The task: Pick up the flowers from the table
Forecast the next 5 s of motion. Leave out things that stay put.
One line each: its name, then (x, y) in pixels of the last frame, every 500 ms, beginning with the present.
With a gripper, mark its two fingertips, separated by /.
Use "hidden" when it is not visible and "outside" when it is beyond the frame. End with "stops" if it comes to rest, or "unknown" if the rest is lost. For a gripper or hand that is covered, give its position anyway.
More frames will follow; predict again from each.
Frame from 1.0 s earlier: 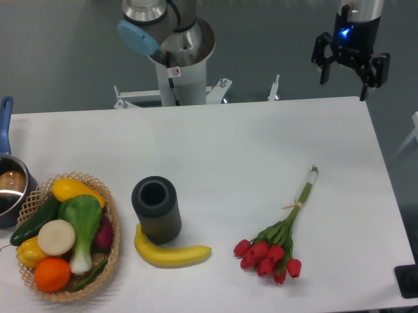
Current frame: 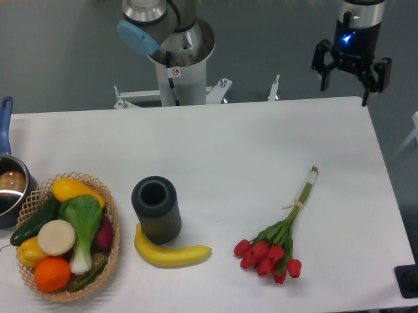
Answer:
gripper: (365, 103)/(327, 89) (340, 129)/(303, 114) (328, 181)/(291, 166) (342, 192)/(305, 178) (333, 205)/(299, 189) (323, 216)/(290, 199) (312, 221)/(281, 203) (305, 222)/(277, 205) (300, 222)/(281, 211) (296, 220)/(286, 214) (298, 220)/(291, 216)

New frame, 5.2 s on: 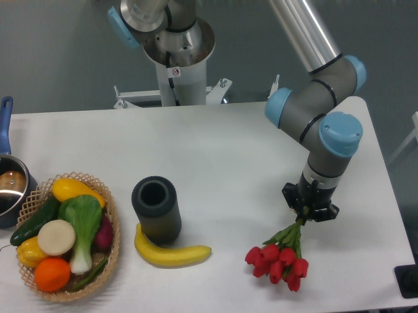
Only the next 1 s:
bunch of red tulips: (288, 241) (308, 252) (323, 260)
gripper: (303, 221)/(296, 217) (325, 238)/(316, 235) (334, 232)/(324, 229)

